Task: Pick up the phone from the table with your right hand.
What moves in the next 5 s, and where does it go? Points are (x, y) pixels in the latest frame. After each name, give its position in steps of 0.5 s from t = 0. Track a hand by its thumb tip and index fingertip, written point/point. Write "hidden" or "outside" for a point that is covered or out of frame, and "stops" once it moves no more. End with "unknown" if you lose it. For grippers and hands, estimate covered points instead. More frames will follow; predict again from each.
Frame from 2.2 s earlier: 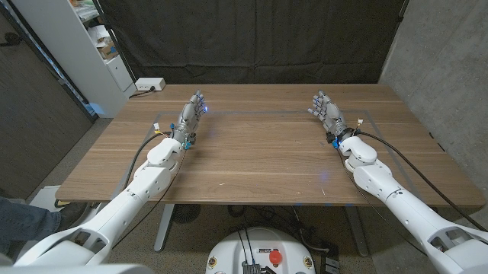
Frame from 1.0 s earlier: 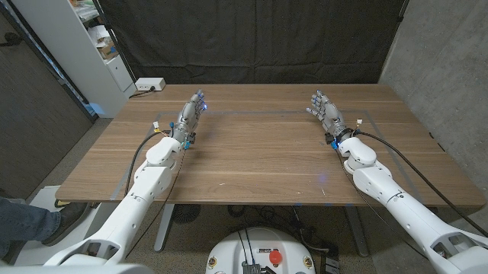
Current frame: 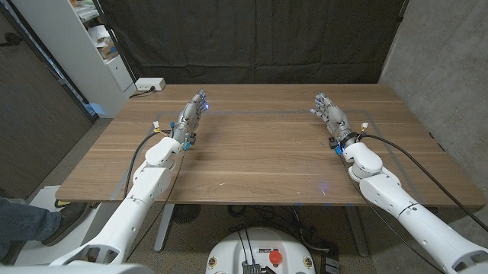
right robot hand: (312, 110)/(320, 93) (314, 111)/(321, 94) (316, 111)/(323, 95) (318, 111)/(324, 95) (321, 112)/(325, 96) (324, 112)/(328, 97) (328, 112)/(330, 98) (332, 113)/(332, 99) (336, 115)/(334, 101) (338, 115)/(338, 102) (338, 112)/(341, 103)

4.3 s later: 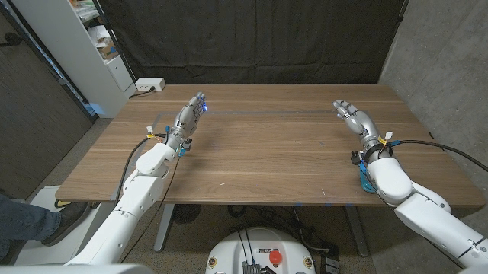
right robot hand: (338, 116)/(336, 101) (338, 113)/(340, 103) (338, 110)/(343, 104) (339, 109)/(347, 106) (342, 112)/(351, 109) (346, 115)/(355, 112) (348, 118)/(356, 114) (348, 121)/(358, 116) (350, 124)/(360, 120) (350, 127)/(362, 123) (350, 131)/(364, 126)

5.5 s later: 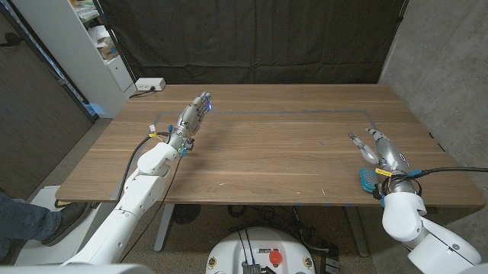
right robot hand: (350, 135)/(367, 129) (352, 138)/(369, 132) (352, 140)/(371, 135) (352, 144)/(371, 138) (351, 149)/(371, 143) (351, 155)/(370, 148) (349, 159)/(369, 151) (349, 164)/(370, 155) (349, 168)/(370, 158) (350, 172)/(371, 162) (351, 175)/(373, 164)

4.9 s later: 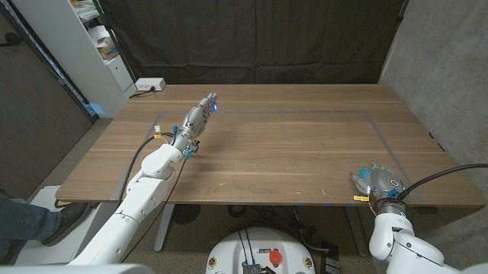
blue toy phone: (370, 180) (370, 180) (370, 180) (370, 180) (369, 180) (369, 180) (369, 180) (368, 175) (366, 170) (364, 164) (361, 157)
right robot hand: (351, 174)/(373, 164) (352, 176)/(373, 166) (354, 178)/(373, 168) (356, 180)/(373, 169) (359, 182)/(371, 169) (361, 183)/(371, 168) (361, 183)/(370, 168) (361, 179)/(368, 162) (359, 173)/(366, 156) (357, 167)/(363, 151) (355, 161)/(359, 144)

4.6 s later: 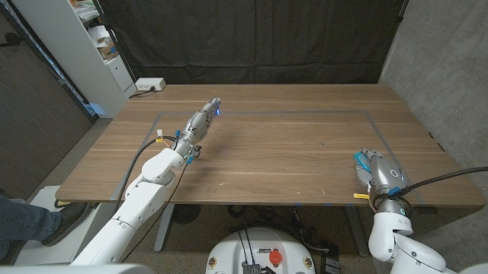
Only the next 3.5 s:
blue toy phone: (364, 163) (361, 156) (358, 149) (357, 143) (356, 136) (356, 129) (356, 123) (355, 118)
right robot hand: (357, 166)/(362, 150) (354, 160)/(359, 143) (352, 154)/(355, 136) (350, 147)/(352, 130) (350, 141)/(352, 123) (351, 134)/(352, 116) (351, 129)/(352, 109) (350, 124)/(352, 104)

